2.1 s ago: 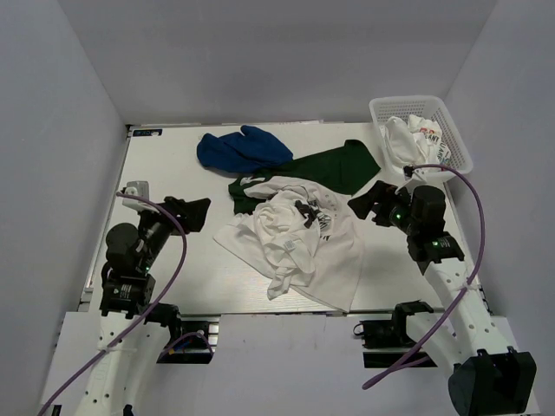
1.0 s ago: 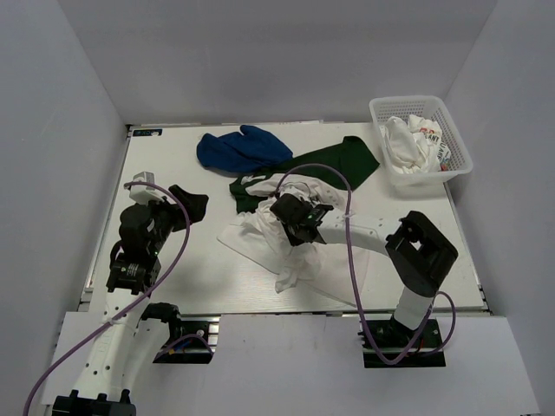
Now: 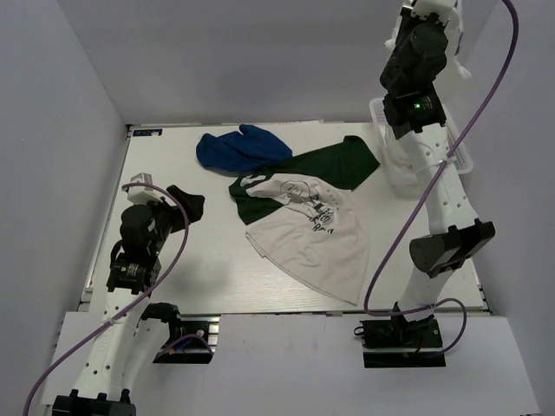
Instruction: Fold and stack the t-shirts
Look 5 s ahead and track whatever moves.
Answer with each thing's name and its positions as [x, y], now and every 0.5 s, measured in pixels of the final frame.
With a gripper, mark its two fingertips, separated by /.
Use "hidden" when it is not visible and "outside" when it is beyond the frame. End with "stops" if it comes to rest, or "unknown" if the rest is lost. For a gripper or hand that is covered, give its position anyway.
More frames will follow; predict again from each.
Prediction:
white t-shirt with black print: [436, 52] [432, 110] [416, 137] stops
green-sleeved white t-shirt: [312, 213] [312, 213] [312, 213] [312, 212] [338, 162] [395, 123] [425, 130] stops
blue t-shirt with cartoon print: [244, 151] [244, 151] [244, 151] [244, 151] [244, 151] [244, 151] [244, 151] [246, 152] [246, 166] [246, 160] [250, 185]
robot's left gripper: [178, 206]/[201, 196] [178, 209]/[201, 198] [177, 210]/[201, 197] [180, 212]/[203, 199] [181, 211]/[203, 197] [183, 193]/[206, 179] [191, 169]/[214, 157] [211, 154]/[222, 148] [219, 167]/[219, 167] [241, 132]/[241, 132] [230, 113]/[230, 113]
robot's right gripper: [430, 12]/[436, 14] [409, 102]/[437, 102] [341, 148]/[371, 147] [318, 220]/[336, 216] [334, 139]/[334, 139] [452, 25]/[452, 25] [413, 91]/[441, 99] [306, 123]/[331, 118] [274, 164]/[294, 156] [300, 161]/[326, 158] [322, 168]/[348, 169]

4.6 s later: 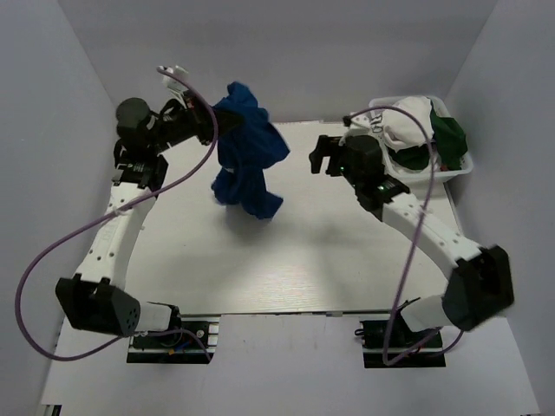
blue t-shirt with cartoon print: [247, 153] [251, 195] [247, 209] [250, 206] [265, 180] [280, 204] [281, 243] [272, 252] stops
robot's left gripper: [242, 118]/[242, 118] [227, 125]/[227, 125] [215, 149]/[215, 149] [212, 155]/[212, 155] [214, 144]/[214, 144] [160, 162]/[160, 162] [184, 224]/[208, 209] [211, 238]/[231, 226] [227, 249]/[233, 246] [231, 230]/[231, 230] [223, 215]/[223, 215]
robot's right gripper: [310, 155]/[337, 154] [315, 177]/[341, 176] [284, 219]/[306, 209] [288, 217]/[288, 217] [322, 166]/[322, 166] [420, 138]/[420, 138] [350, 195]/[367, 197] [335, 226]/[362, 230] [318, 267]/[343, 262] [316, 288]/[340, 277] [311, 304]/[331, 290]

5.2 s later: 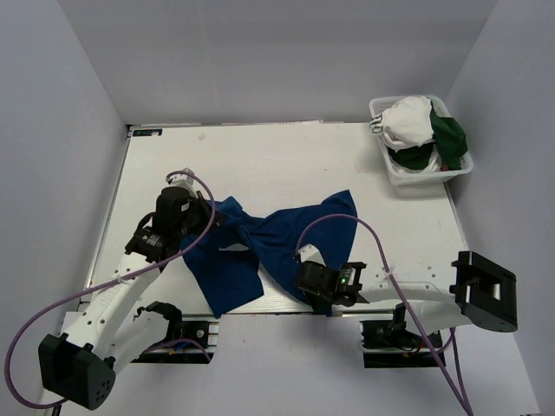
blue t-shirt with cartoon print: [271, 251] [253, 232] [244, 225] [249, 223] [264, 216] [266, 213] [266, 210] [266, 193] stops
robot's left gripper: [223, 216]/[223, 216] [211, 177]/[211, 177] [155, 163]/[155, 163] [197, 114]/[197, 114] [224, 169]/[248, 163] [210, 194]/[235, 187] [210, 206]/[234, 198] [212, 184]/[235, 175] [196, 266]/[219, 249] [205, 281]/[211, 276] [212, 269]/[212, 269]
robot's right gripper: [313, 301]/[324, 294] [323, 224]/[323, 224] [355, 175]/[355, 175] [353, 147]/[353, 147] [325, 166]/[351, 161] [327, 202]/[353, 201] [330, 211]/[355, 213] [330, 190]/[354, 192] [338, 207]/[364, 214] [344, 214]/[368, 224] [355, 237]/[379, 249]

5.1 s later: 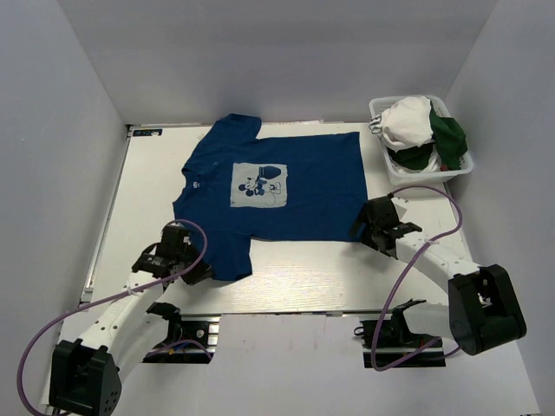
blue t-shirt with cartoon print: [266, 193] [268, 195] [272, 197] [272, 187] [270, 178] [270, 178] [270, 178] [268, 213] [268, 226] stops
robot's left gripper: [213, 272]/[213, 272] [219, 278]/[219, 278] [225, 261]/[225, 261] [218, 178]/[218, 178] [215, 153]/[230, 146] [192, 184]/[213, 171] [192, 206]/[212, 192] [182, 244]/[202, 226] [190, 236]/[209, 217] [211, 247]/[230, 233] [226, 231]/[226, 231]
robot's right gripper: [355, 232]/[378, 245] [364, 240]/[364, 240] [364, 248]/[364, 248] [360, 204]/[360, 204] [364, 175]/[367, 177] [343, 182]/[368, 190] [332, 197]/[355, 203] [344, 233]/[368, 241] [337, 237]/[361, 241] stops

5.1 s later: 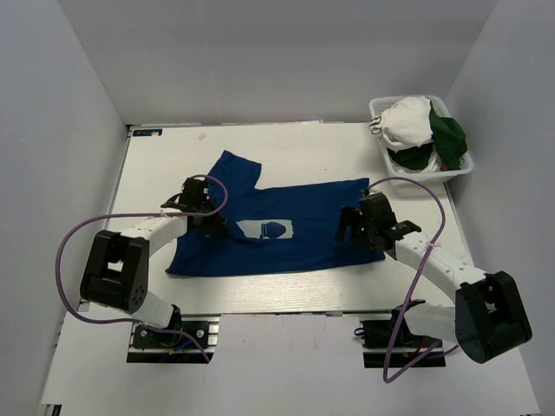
robot's left gripper: [227, 228]/[227, 228] [242, 205]/[252, 201] [231, 183]/[256, 176] [216, 142]/[239, 134] [222, 156]/[233, 152] [227, 158]/[227, 158] [224, 163]/[224, 163] [224, 165]/[224, 165] [222, 163]/[222, 163] [214, 176]/[214, 176] [207, 203]/[207, 203]
robot's right gripper: [336, 237]/[361, 241] [339, 236]/[364, 241] [338, 222]/[364, 227] [340, 184]/[364, 192] [349, 177]/[372, 186] [348, 184]/[370, 193] [351, 178]/[373, 188] [350, 172]/[369, 180] [363, 184]/[363, 184] [362, 181]/[362, 181] [369, 185]/[369, 185]

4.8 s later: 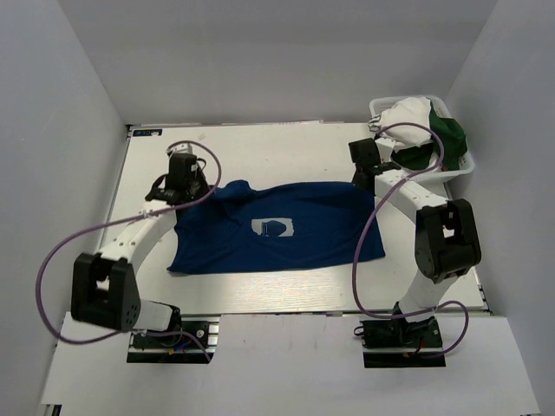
blue t-shirt with cartoon print: [273, 229] [275, 234] [276, 237] [277, 237] [277, 237] [277, 237] [277, 237] [279, 229] [284, 209] [285, 215] [285, 209]
robot's left gripper: [209, 190]/[209, 190] [204, 231]/[204, 231] [193, 264]/[213, 251] [190, 235]/[213, 218] [220, 222]/[243, 212] [248, 243]/[272, 238] [233, 244]/[259, 239] [207, 241]/[231, 230] [251, 149]/[270, 140] [286, 146]/[302, 140] [251, 113]/[272, 105]
robot's right gripper: [367, 182]/[367, 182] [371, 189]/[371, 189] [371, 200]/[374, 201] [361, 192]/[387, 201] [329, 209]/[355, 212] [335, 208]/[360, 212] [334, 208]/[359, 211] [325, 215]/[350, 218] [293, 270]/[316, 266] [271, 302]/[291, 285] [278, 290]/[299, 275]

